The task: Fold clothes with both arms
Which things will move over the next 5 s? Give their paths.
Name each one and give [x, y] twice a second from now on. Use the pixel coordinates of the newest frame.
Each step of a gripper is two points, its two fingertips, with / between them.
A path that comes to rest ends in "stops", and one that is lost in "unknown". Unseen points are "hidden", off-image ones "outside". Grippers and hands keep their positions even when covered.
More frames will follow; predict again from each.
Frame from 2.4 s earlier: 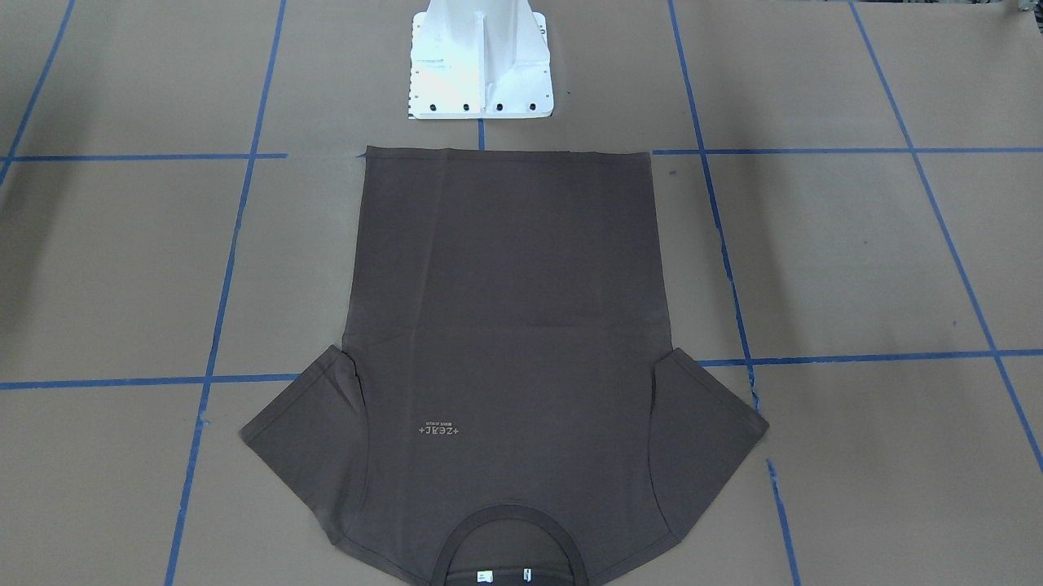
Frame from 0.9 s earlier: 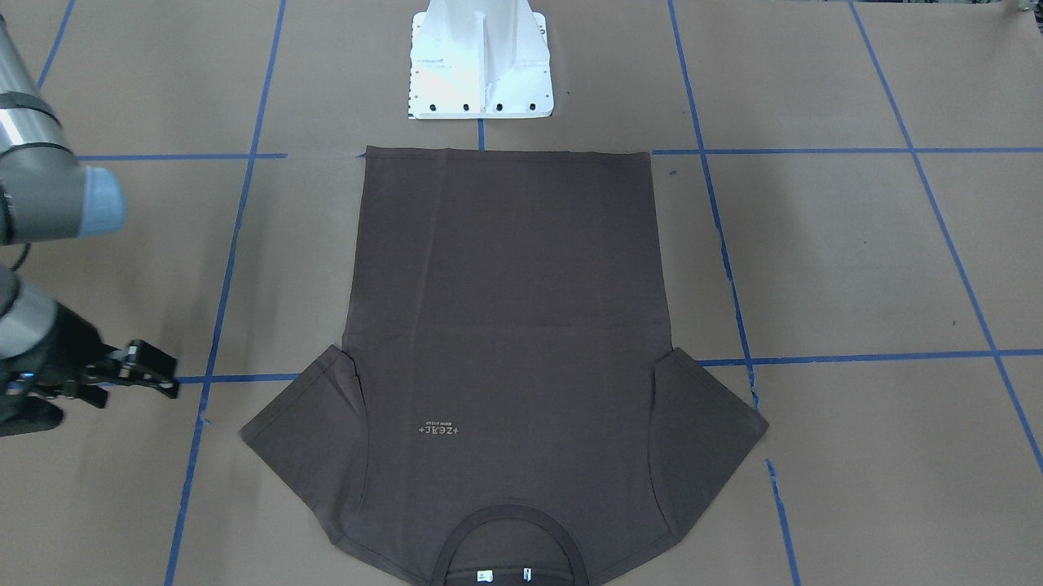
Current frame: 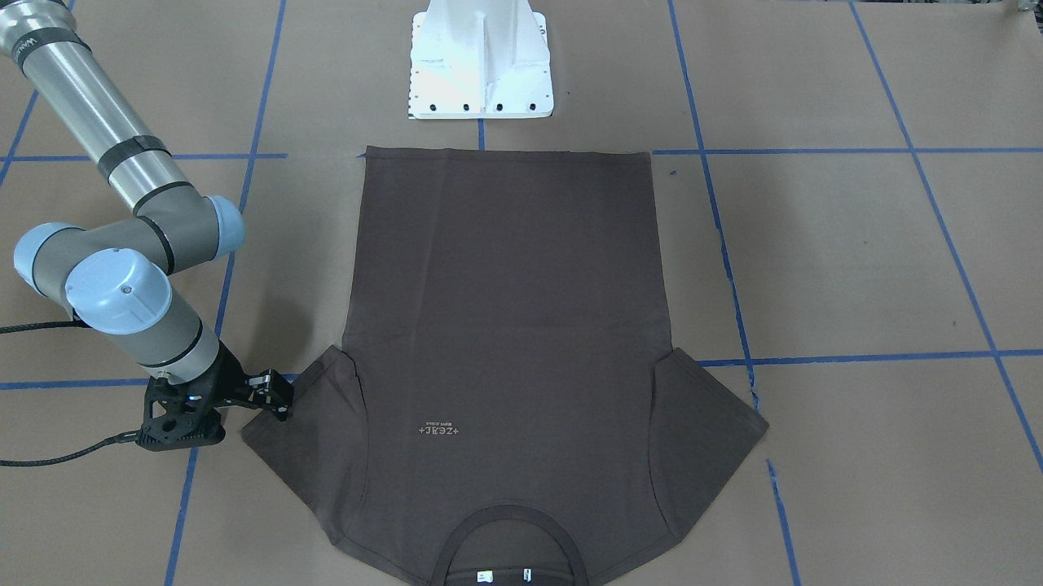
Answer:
robot's left gripper: outside outside outside outside outside outside outside [977, 336]/[909, 333] [850, 369]/[795, 380] [797, 408]/[743, 419] [783, 420]/[730, 429]
robot's right gripper: [283, 416]/[222, 423] [279, 421]/[228, 427] [276, 426]/[250, 430] [284, 434]/[283, 434] [370, 433]/[369, 433] [445, 426]/[444, 427] [464, 417]/[427, 427] [414, 367]/[346, 377] [364, 336]/[295, 345] stops

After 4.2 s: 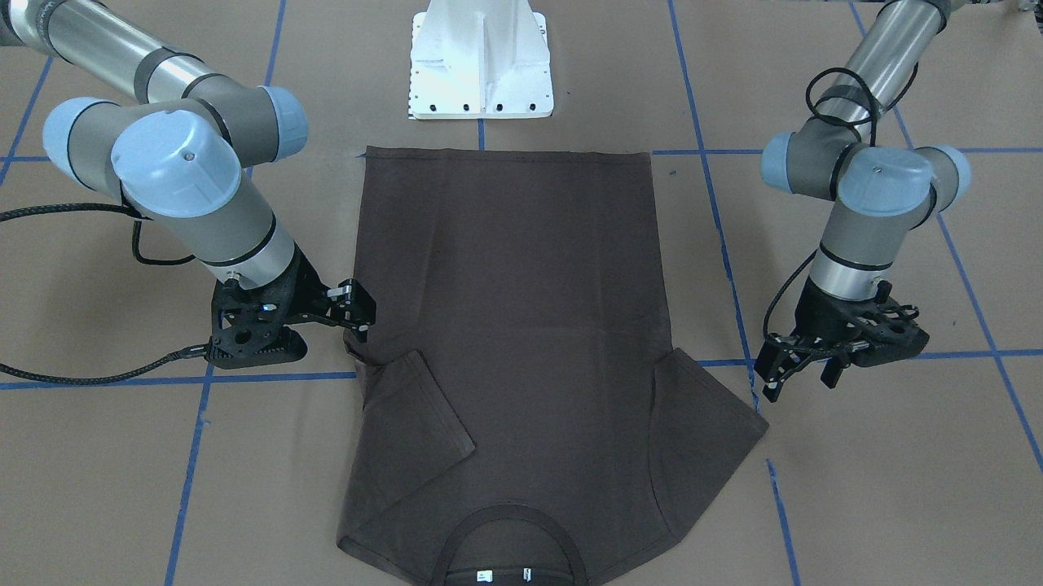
robot's left gripper: [826, 386]/[772, 398] [790, 417]/[737, 427] [777, 420]/[728, 428] [766, 423]/[734, 429] [743, 428]/[742, 429] [687, 440]/[685, 440] [612, 452]/[611, 453] [589, 436]/[560, 441] [598, 381]/[537, 386] [643, 281]/[583, 277] [656, 252]/[598, 248]
robot's right gripper: [362, 337]/[294, 345] [365, 337]/[297, 346] [367, 337]/[299, 346] [368, 337]/[300, 346] [368, 337]/[300, 346] [367, 337]/[299, 346] [365, 338]/[297, 346] [363, 338]/[296, 347] [375, 317]/[309, 324] [403, 228]/[348, 229] [411, 165]/[362, 163]

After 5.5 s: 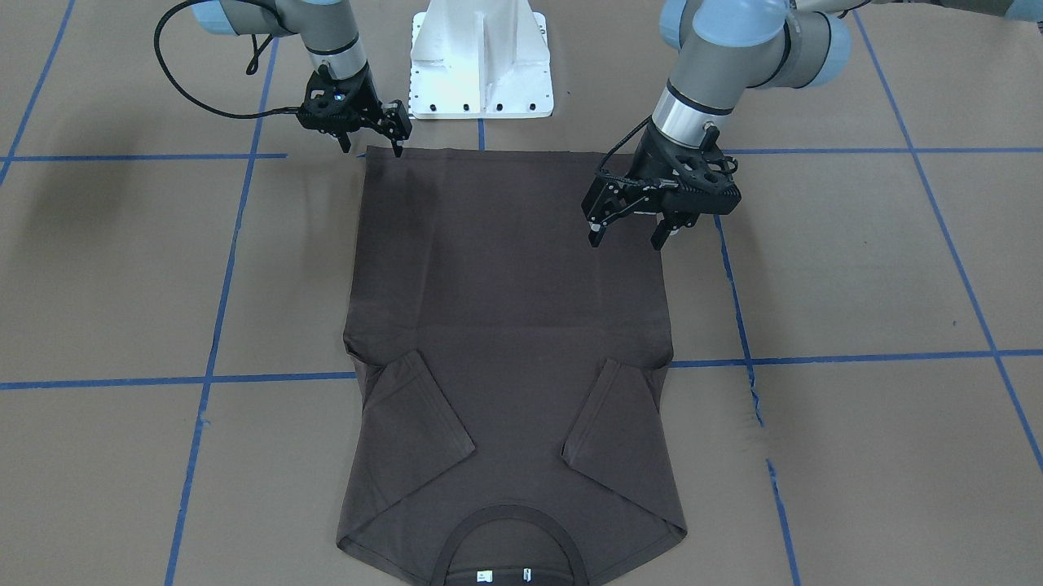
robot's left gripper: [652, 249]/[594, 245] [651, 249]/[594, 245] [652, 249]/[594, 245] [651, 249]/[594, 245] [651, 248]/[593, 245] [651, 248]/[593, 245] [651, 248]/[594, 245] [651, 248]/[594, 245] [643, 218]/[590, 217] [644, 158]/[601, 166] [648, 155]/[611, 167]
robot's right gripper: [398, 156]/[350, 152] [400, 154]/[353, 150] [390, 155]/[364, 153] [384, 155]/[370, 153] [397, 150]/[351, 146] [394, 153]/[347, 147] [384, 157]/[358, 154] [374, 155]/[373, 155] stops

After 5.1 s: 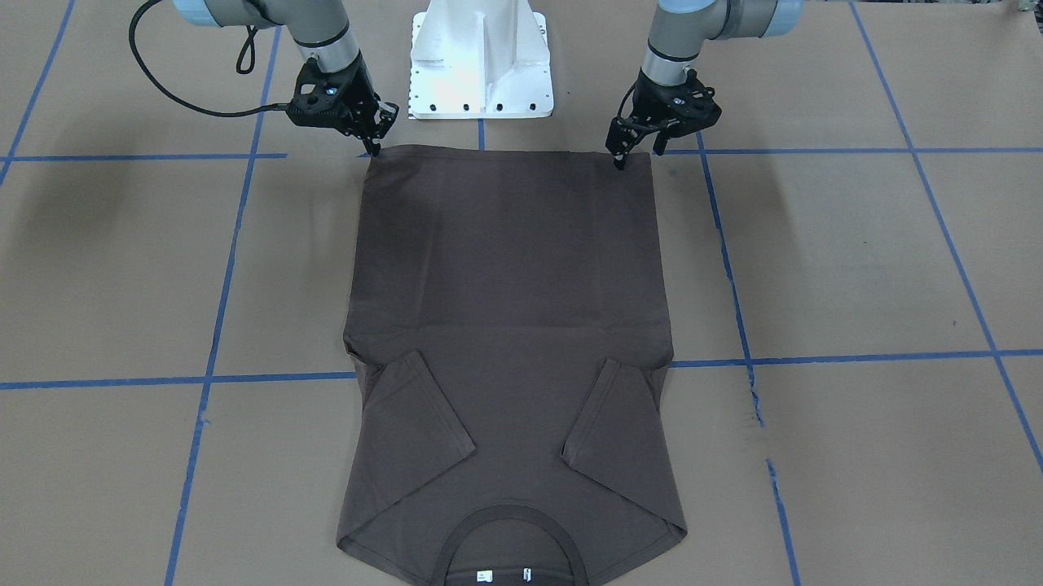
dark brown T-shirt: [508, 376] [508, 376] [508, 376] [508, 376] [508, 376] [508, 349] [508, 321] [502, 303] [496, 285] [499, 313] [503, 346]
robot's left gripper: [654, 156]/[618, 169] [664, 157]/[628, 170] [661, 157]/[629, 169] [649, 164]/[640, 167] [642, 163]/[642, 163] [639, 148]/[638, 148] [622, 102]/[621, 103] [613, 70]/[612, 70] [612, 82]/[612, 82] [650, 159]/[649, 159] [670, 253]/[669, 253]
robot's right gripper: [376, 154]/[375, 154] [376, 152]/[375, 152] [376, 152]/[375, 152] [375, 153]/[374, 152] [374, 154]/[373, 154] [366, 149]/[365, 149] [350, 103]/[348, 103] [342, 65]/[340, 65] [352, 94]/[351, 94] [354, 197]/[353, 197] [320, 305]/[319, 305]

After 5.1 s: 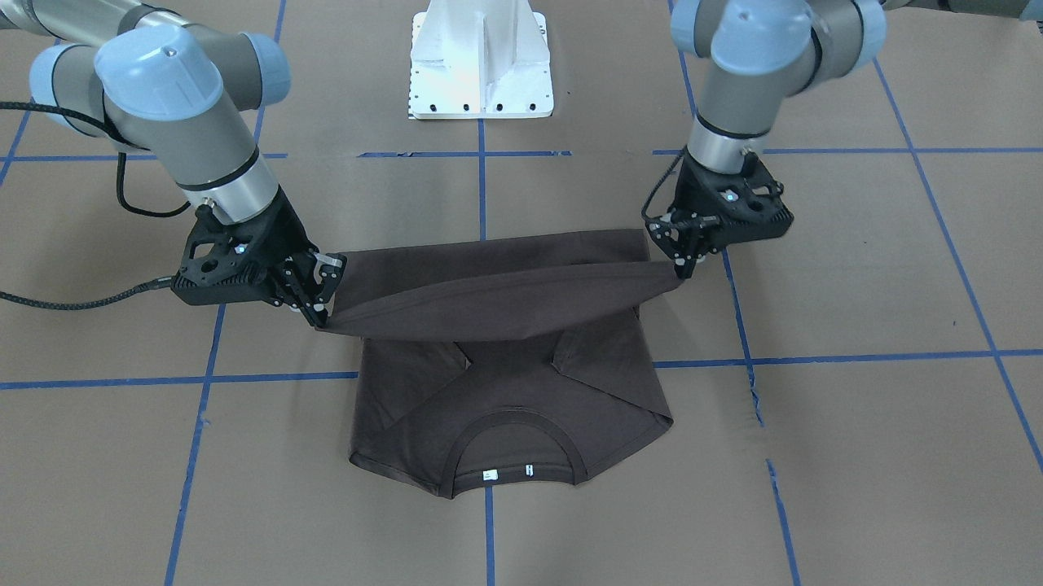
robot's left gripper: [682, 275]/[681, 275] [705, 335]/[704, 335] [695, 359]/[694, 359] [696, 378]/[696, 378] [692, 390]/[691, 390] [688, 393]/[686, 393] [707, 389]/[665, 395] [715, 379]/[654, 386] [714, 373]/[651, 380] [716, 372]/[653, 379] [721, 368]/[659, 375]
robot's right gripper: [322, 321]/[320, 322] [316, 383]/[315, 383] [337, 422]/[335, 422] [335, 447]/[334, 447] [333, 454]/[331, 454] [339, 451]/[335, 451] [360, 426]/[312, 426] [352, 327]/[296, 329] [370, 283]/[317, 286] [369, 287]/[320, 290] [361, 292]/[330, 294]

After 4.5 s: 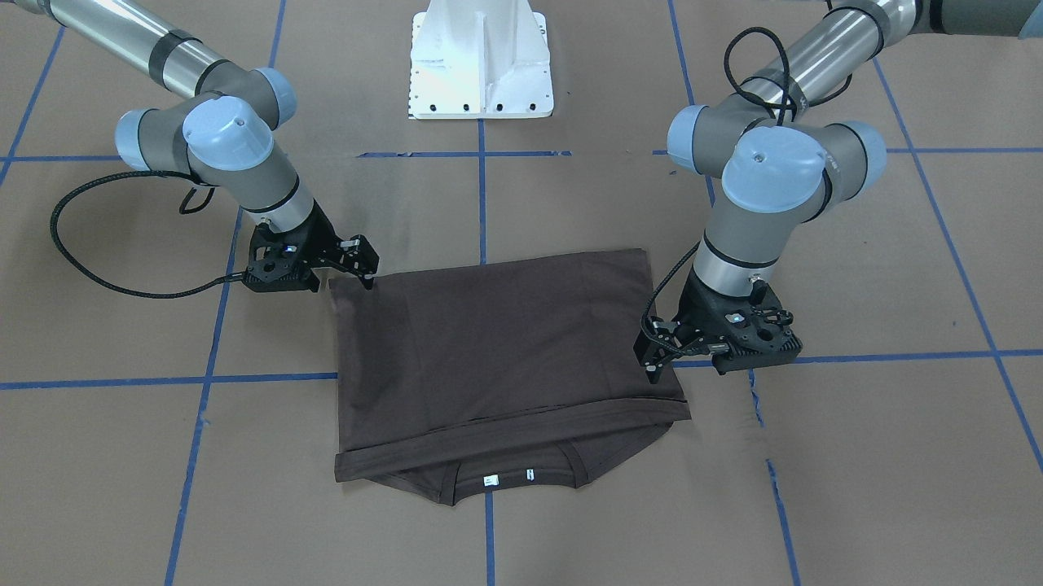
dark brown T-shirt: [502, 373] [502, 373] [496, 366] [441, 307] [386, 247] [368, 228] [368, 228] [368, 228] [368, 228] [369, 228] [380, 236]
robot's left gripper: [715, 372]/[653, 380] [721, 368]/[659, 375] [721, 367]/[659, 374] [718, 369]/[655, 377] [715, 367]/[652, 375] [690, 337]/[629, 344] [583, 208]/[535, 222] [552, 176]/[512, 192] [548, 182]/[515, 196] [537, 195]/[531, 197] [544, 212]/[544, 213]
robot's right gripper: [369, 286]/[319, 289] [362, 292]/[329, 294] [344, 291]/[343, 291] [308, 226]/[307, 226] [292, 120]/[291, 120] [322, 92]/[297, 97] [340, 116]/[291, 127] [346, 132]/[297, 144] stops

